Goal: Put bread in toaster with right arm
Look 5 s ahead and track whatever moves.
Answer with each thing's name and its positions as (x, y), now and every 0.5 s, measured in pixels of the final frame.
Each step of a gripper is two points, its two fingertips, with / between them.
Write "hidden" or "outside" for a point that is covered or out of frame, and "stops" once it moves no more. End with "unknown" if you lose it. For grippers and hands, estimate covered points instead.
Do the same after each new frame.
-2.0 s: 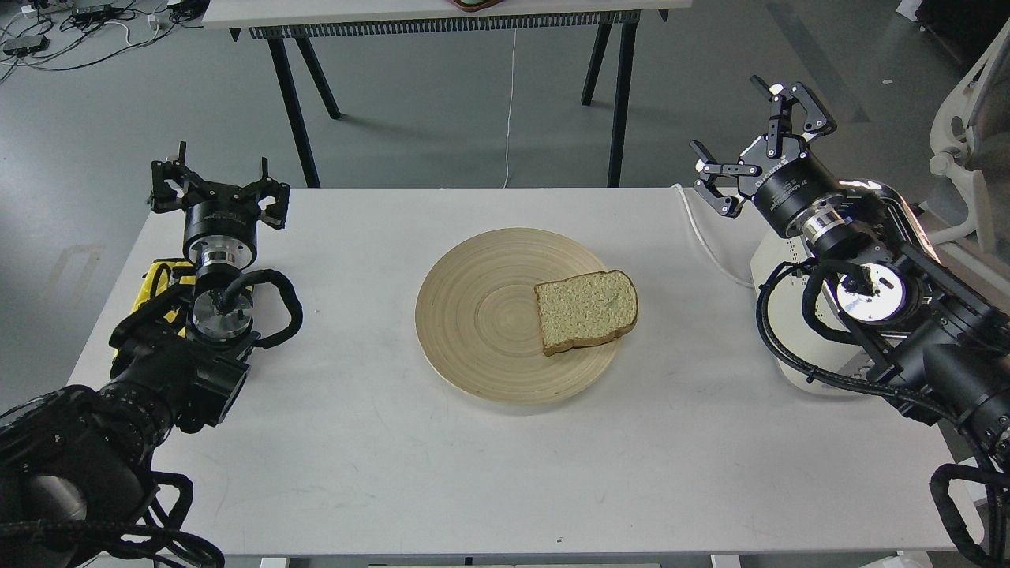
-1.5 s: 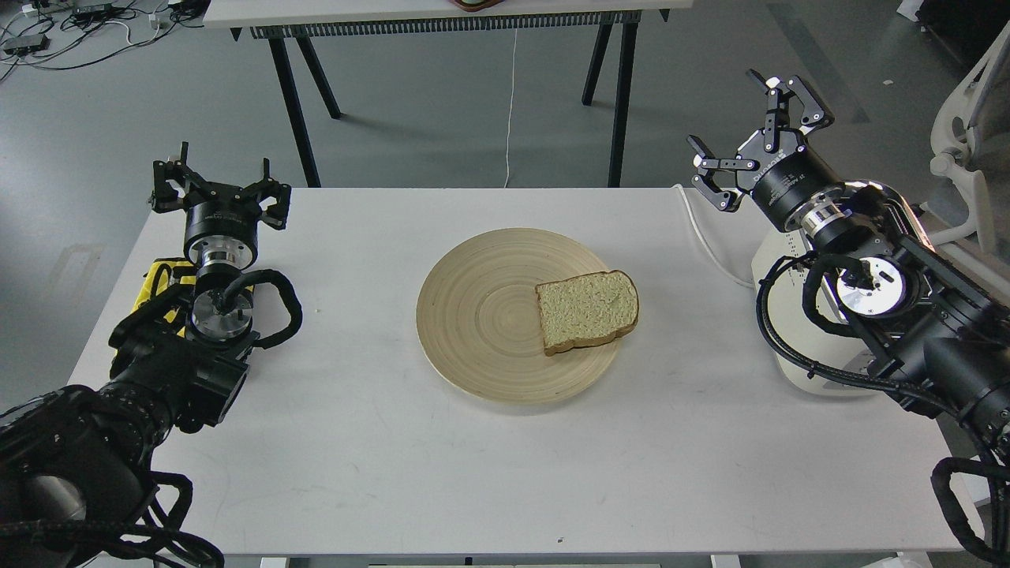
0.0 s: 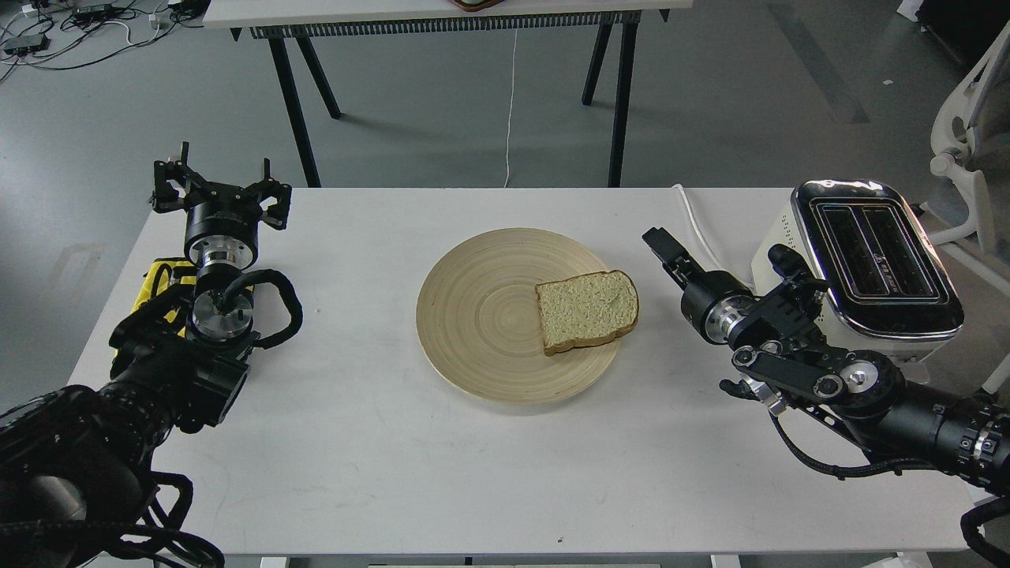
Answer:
slice of bread: (585, 311) (585, 311) (585, 311) (585, 311) (585, 311) (584, 311) (581, 312) (580, 305) (579, 295) (573, 277) (601, 212)
robot's right gripper: (654, 237)/(682, 275) (625, 267)/(655, 298) (628, 272)/(648, 293) (629, 273)/(646, 291) (631, 277)/(643, 289) (633, 278)/(642, 288) (632, 280)/(639, 287) (638, 283)/(638, 283) (639, 276)/(639, 276) (621, 239)/(621, 239) (636, 180)/(636, 180)

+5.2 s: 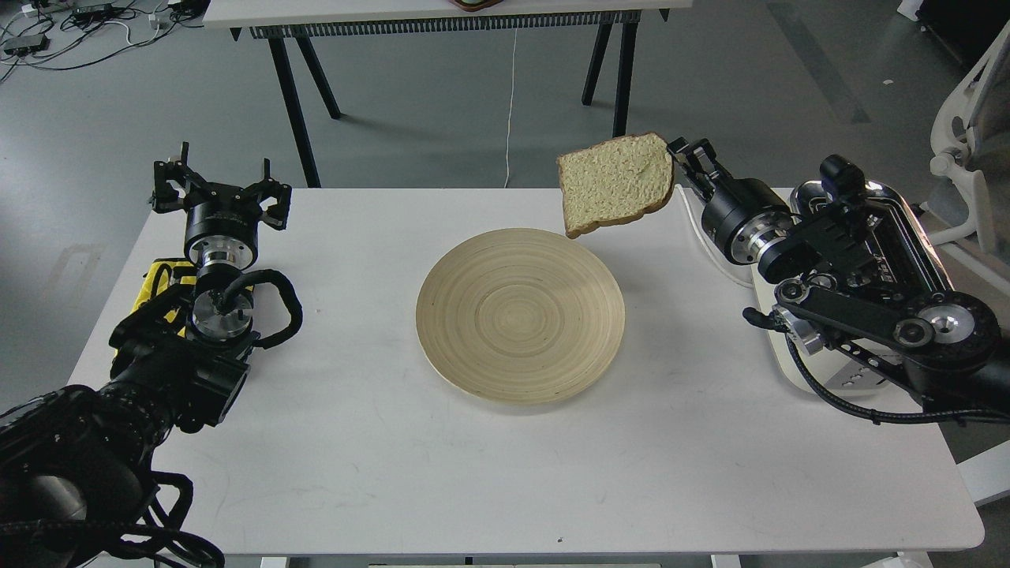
slice of bread: (614, 185) (817, 103) (974, 82) (1005, 133) (989, 177) (950, 195) (939, 208) (930, 219) (907, 233) (882, 239) (866, 241)
robot's right gripper: (684, 145)/(684, 145) (912, 40)/(912, 40) outside outside outside outside outside outside (993, 188)/(993, 188) (918, 200)/(919, 201) (885, 185)/(929, 223)

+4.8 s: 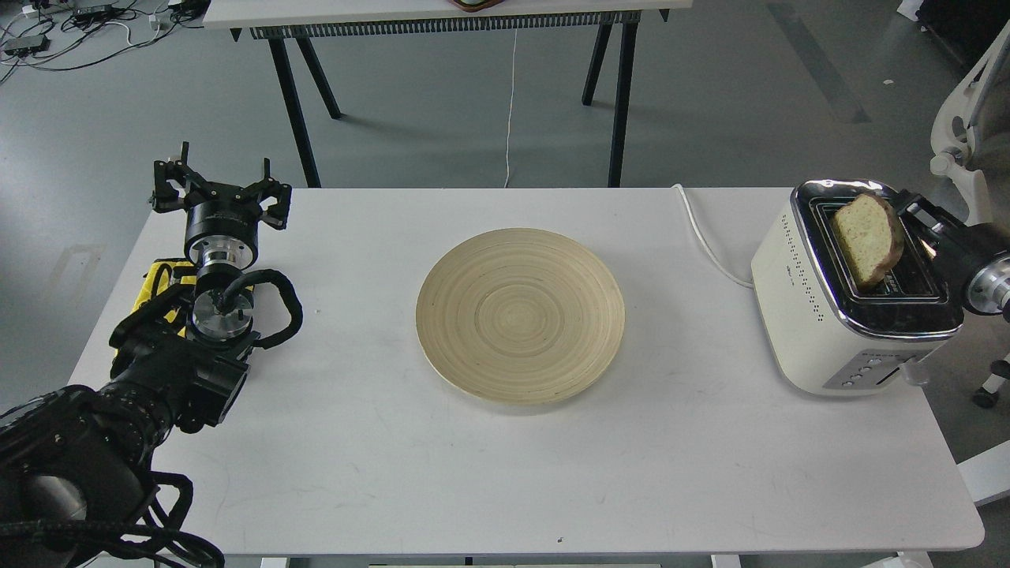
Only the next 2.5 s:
robot's right gripper: (893, 190)/(925, 216) (875, 170)/(916, 212) (876, 47)/(891, 113) (676, 79)/(666, 146) (660, 116)/(616, 171) unknown

